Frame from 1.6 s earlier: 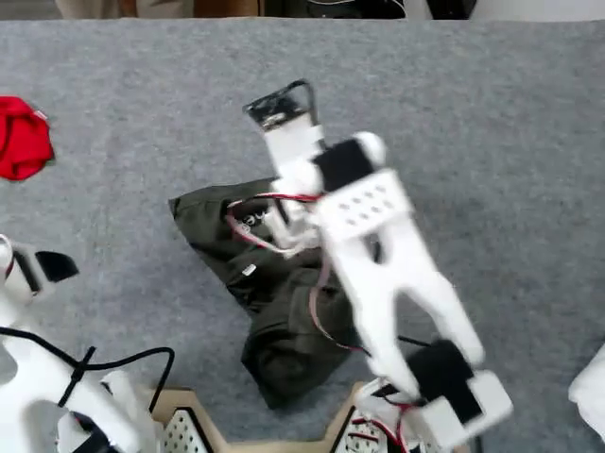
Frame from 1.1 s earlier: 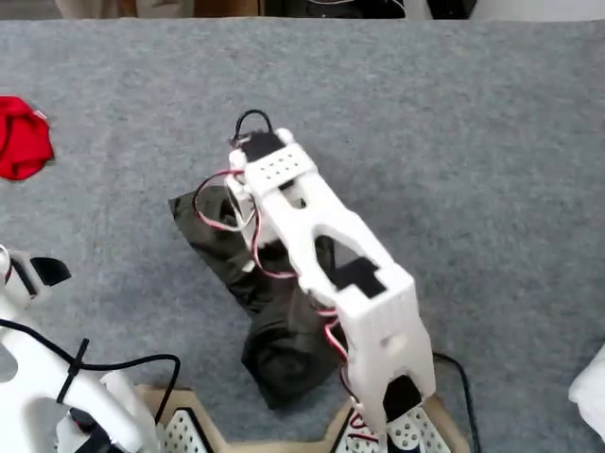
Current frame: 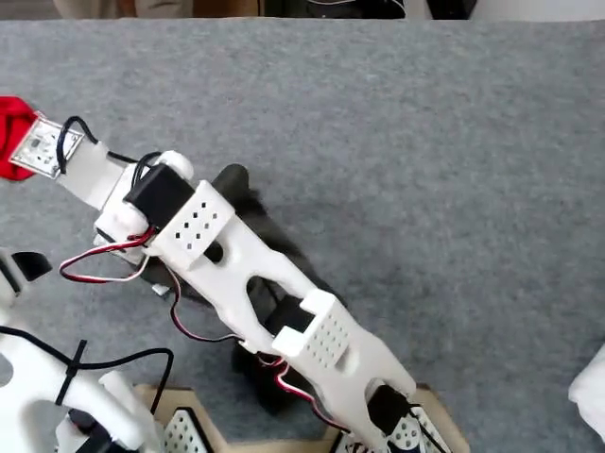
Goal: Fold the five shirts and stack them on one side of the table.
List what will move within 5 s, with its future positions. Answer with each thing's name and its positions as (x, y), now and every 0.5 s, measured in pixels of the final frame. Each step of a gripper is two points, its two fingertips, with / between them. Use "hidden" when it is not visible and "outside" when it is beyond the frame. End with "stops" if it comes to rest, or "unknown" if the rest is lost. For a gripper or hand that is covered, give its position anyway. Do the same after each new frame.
dark green printed T-shirt: (257, 278) (255, 279) (252, 281) (251, 281) (256, 268) (281, 237) (304, 230) (320, 243) stops
left gripper: (51, 268)/(47, 272) (98, 269)/(80, 273) (144, 271)/(113, 275) (165, 268)/(141, 271) (150, 256)/(142, 258) (147, 248)/(138, 250) (178, 253)/(159, 254) (225, 264)/(194, 264) (220, 283)/(190, 277) (213, 285)/(196, 281) (194, 254)/(187, 254)
right gripper: (161, 257)/(180, 231) (200, 283)/(221, 262) (239, 310)/(263, 293) (267, 327)/(284, 317) (298, 287)/(307, 282) (351, 217)/(358, 211) (391, 221)/(404, 200) (421, 274)/(444, 231) (424, 287)/(460, 222) (425, 288)/(466, 215) (426, 284)/(469, 218)

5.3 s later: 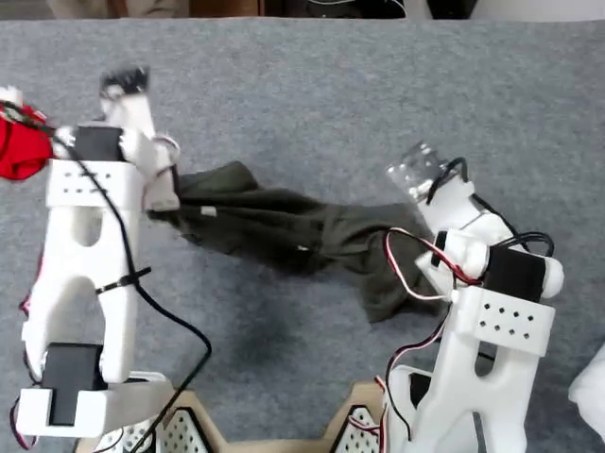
dark green printed T-shirt: (312, 238) (263, 238) (263, 242) (263, 242) (263, 242) (263, 242) (263, 242) (274, 236) (301, 198) (317, 146) (317, 154)
left gripper: (172, 208)/(164, 210) (123, 153)/(116, 159) (132, 177)/(124, 183) (133, 183)/(126, 189) (133, 183)/(126, 189) (133, 183)/(126, 189) (133, 183)/(126, 189) (133, 183)/(126, 189) (128, 168)/(120, 174) (68, 99)/(62, 108) (59, 101)/(53, 110)
right gripper: (427, 278)/(471, 226) (423, 243)/(468, 241) (340, 198)/(376, 192) (320, 205)/(352, 197) (306, 208)/(336, 198) (309, 213)/(320, 210) (310, 213)/(318, 210) (334, 179)/(341, 176) (386, 109)/(395, 107) (553, 24)/(564, 24) (532, 20)/(543, 20)

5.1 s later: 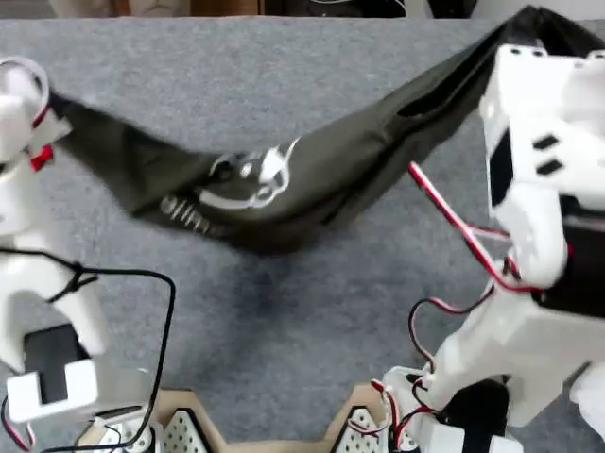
dark green printed T-shirt: (317, 156) (317, 161) (300, 223) (301, 246) (307, 255) (307, 255) (308, 256) (310, 265) (311, 274) stops
left gripper: (57, 102)/(51, 110) (145, 92)/(138, 99) (192, 207)/(185, 211) (187, 264)/(180, 267) (159, 264)/(151, 268) stops
right gripper: (527, 19)/(539, 19) (501, 72)/(513, 72) (416, 176)/(427, 174) (350, 189)/(386, 172) (307, 160)/(383, 118) (275, 169)/(301, 158) (286, 174)/(295, 171) (311, 191)/(320, 188) (337, 222)/(348, 218) (362, 224)/(377, 219) (361, 208)/(383, 203)

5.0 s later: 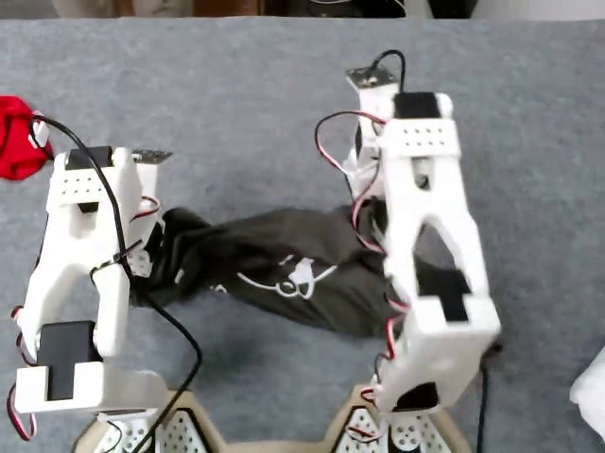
dark green printed T-shirt: (314, 274) (314, 274) (314, 274) (316, 260) (319, 246) (319, 253) (318, 273) (317, 293) (320, 222) (268, 265) (255, 282)
left gripper: (159, 260)/(151, 264) (159, 260)/(151, 264) (159, 259)/(151, 262) (153, 245)/(146, 249) (148, 232)/(140, 236) (116, 234)/(109, 238) (67, 245)/(60, 251) (17, 257)/(12, 264) (12, 207)/(5, 213) (84, 193)/(78, 200) (127, 212)/(121, 219)
right gripper: (361, 208)/(383, 203) (324, 200)/(353, 195) (323, 212)/(342, 208) (345, 175)/(360, 171) (367, 138)/(378, 135) (418, 151)/(429, 150) (488, 198)/(500, 198) (558, 245)/(572, 247) (567, 92)/(585, 93) (453, 22)/(484, 18) (301, 127)/(345, 111)

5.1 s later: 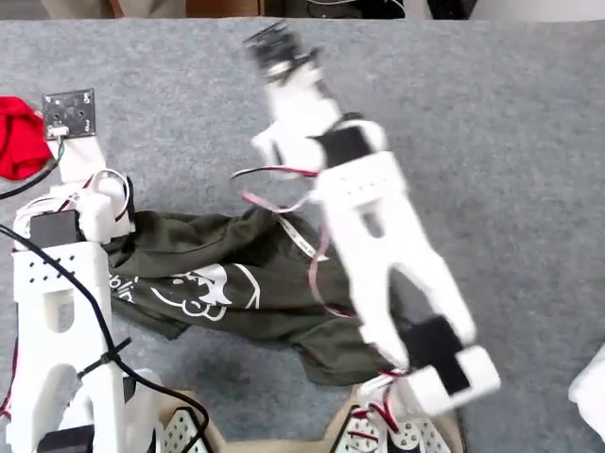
dark green printed T-shirt: (255, 282) (255, 282) (256, 280) (257, 276) (259, 269) stops
right gripper: (269, 156)/(317, 137) (246, 195)/(279, 181) (246, 214)/(268, 204) (283, 201)/(295, 196) (315, 197)/(325, 193) (284, 179)/(306, 170) (256, 172)/(282, 161) (246, 189)/(268, 177) (223, 191)/(234, 183) (227, 179)/(247, 168) (250, 179)/(265, 170)

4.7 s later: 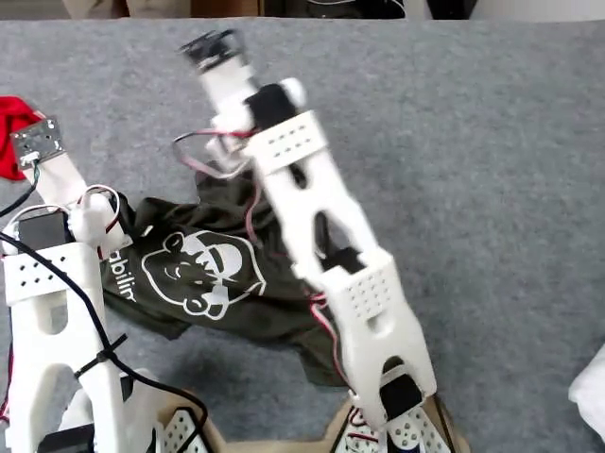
dark green printed T-shirt: (259, 267) (259, 266) (262, 264) (272, 258) (271, 260) (270, 266) stops
right gripper: (229, 175)/(251, 162) (264, 181)/(273, 176) (283, 161)/(291, 157) (336, 145)/(344, 142) (327, 178)/(336, 174) (329, 216)/(341, 210) (341, 200)/(360, 197) (354, 172)/(380, 172) (337, 179)/(365, 181) (333, 189)/(358, 190) (332, 196)/(354, 196)

